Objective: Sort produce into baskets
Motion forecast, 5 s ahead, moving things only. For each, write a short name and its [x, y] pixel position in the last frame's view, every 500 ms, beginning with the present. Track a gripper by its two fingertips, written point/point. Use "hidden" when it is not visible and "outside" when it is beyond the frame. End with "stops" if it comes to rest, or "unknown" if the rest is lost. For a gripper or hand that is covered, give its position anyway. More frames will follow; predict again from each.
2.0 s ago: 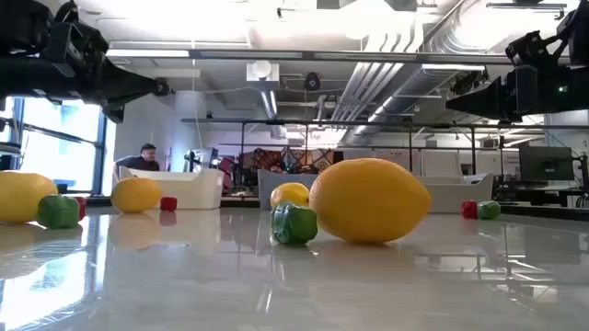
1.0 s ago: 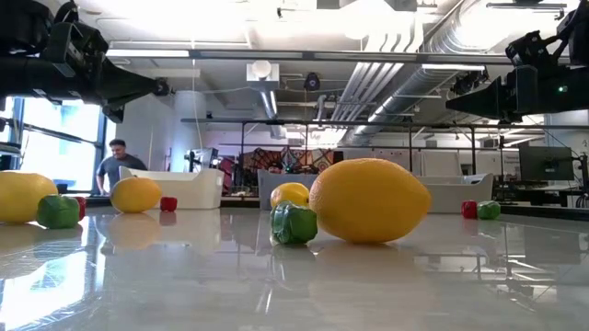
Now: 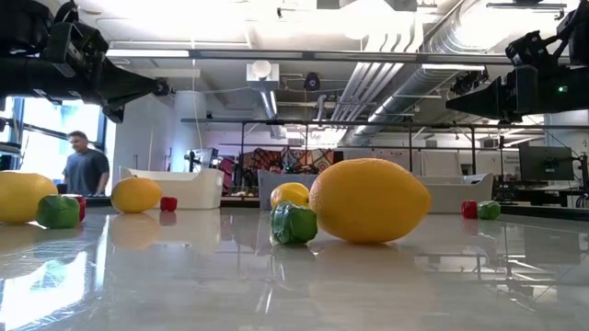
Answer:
robot's right gripper: [447, 107]/[447, 107] [447, 107]/[447, 107] [447, 107]/[447, 107] [447, 105]/[447, 105] [446, 82]/[446, 82] [430, 100]/[430, 100] [396, 102]/[395, 104] [323, 102]/[323, 111] [277, 127]/[279, 137] [362, 109]/[351, 131] [376, 99]/[373, 140]

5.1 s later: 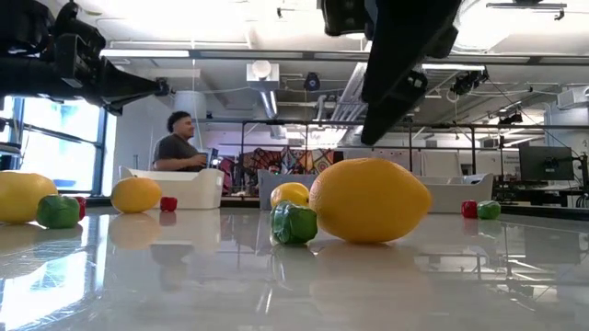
large yellow lemon: [370, 200] [352, 178] [334, 156] [317, 134] [321, 146] [325, 158] [329, 170] [330, 174] [330, 183] [331, 194] [329, 195]
robot's right gripper: [376, 110]/[373, 148] [368, 184]/[367, 204] [357, 195]/[360, 204] [318, 134]/[324, 133] [314, 151]/[319, 149] [326, 177]/[332, 173] [330, 179]/[338, 175] [330, 178]/[339, 174] [331, 179]/[342, 176] [328, 162]/[334, 159] [312, 170]/[312, 170]

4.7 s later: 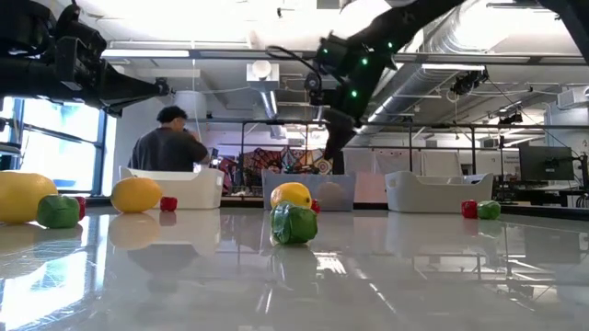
small green pepper: [58, 211] [58, 211] [58, 211] [58, 211] [58, 211] [58, 211] [58, 211] [54, 212] [165, 156] [259, 98] [278, 41]
robot's left gripper: [159, 92]/[159, 92] [159, 92]/[159, 92] [163, 106]/[163, 106] [168, 62]/[168, 62] [158, 59]/[158, 59] [94, 150]/[77, 147] [80, 207]/[36, 209] [69, 214]/[46, 215] [180, 159]/[174, 157] [273, 90]/[273, 85] [284, 36]/[284, 30]
robot's right gripper: [325, 159]/[327, 158] [312, 171]/[312, 171] [334, 131]/[334, 131] [340, 130]/[340, 130] [339, 125]/[339, 125] [339, 125]/[339, 125] [339, 125]/[339, 125] [339, 125]/[339, 125] [339, 119]/[339, 119] [328, 82]/[328, 79] [314, 30]/[321, 20]

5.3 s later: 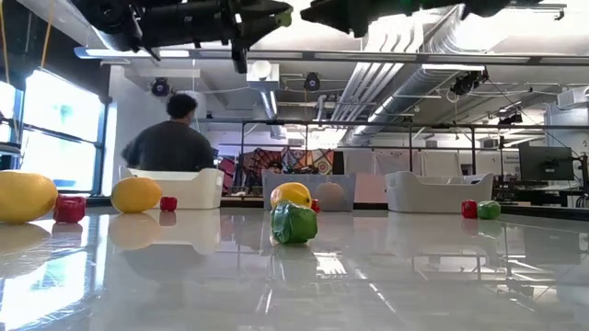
small green pepper: [283, 17] [282, 8] [282, 11] [284, 14] [285, 16] [291, 23] [321, 58] [374, 124] [410, 166] hidden hidden
robot's left gripper: [288, 17]/[288, 10] [288, 11]/[288, 4] [289, 13]/[288, 6] [290, 18]/[289, 11] [289, 12]/[288, 5] [289, 26]/[287, 14] [275, 25]/[271, 10] [261, 51]/[260, 40] [259, 60]/[258, 48] stops
robot's right gripper: [299, 14]/[308, 5] [275, 22]/[286, 7] [276, 20]/[287, 0] [278, 16]/outside [281, 18]/[286, 7] [287, 24]/[290, 18] [315, 62]/[319, 57] [372, 135]/[376, 134] [404, 182]/[409, 182] [406, 200]/[414, 198] [404, 199]/[418, 194]

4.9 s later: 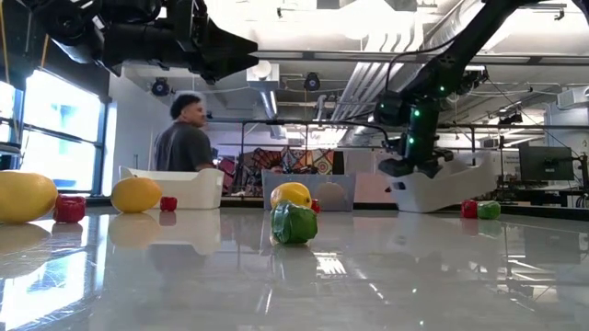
robot's right gripper: [405, 199]/[418, 194] [399, 184]/[414, 181] [393, 153]/[401, 151] [402, 143]/[402, 143] [407, 157]/[407, 157] [412, 181]/[412, 181] [407, 181]/[407, 181] [435, 187]/[435, 187] [444, 188]/[444, 188] [451, 190]/[451, 190] [445, 185]/[445, 185]

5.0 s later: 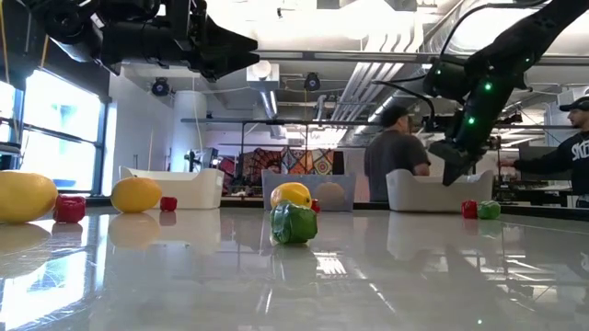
robot's left gripper: [260, 58]/[258, 46] [260, 59]/[258, 46] [259, 59]/[258, 48] [262, 74]/[262, 72] [267, 83]/[269, 82] [262, 94]/[266, 91] [255, 119]/[256, 119] [261, 111]/[261, 111] [269, 81]/[269, 81] [260, 107]/[260, 107] [255, 116]/[255, 116]
robot's right gripper: [445, 185]/[445, 185] [435, 176]/[435, 176] [429, 164]/[429, 164] [449, 168]/[449, 168] [436, 162]/[442, 160] [408, 137]/[412, 136] [401, 129]/[401, 129] [397, 154]/[397, 154] [424, 165]/[424, 165] [427, 178]/[438, 179] [436, 205]/[445, 206]

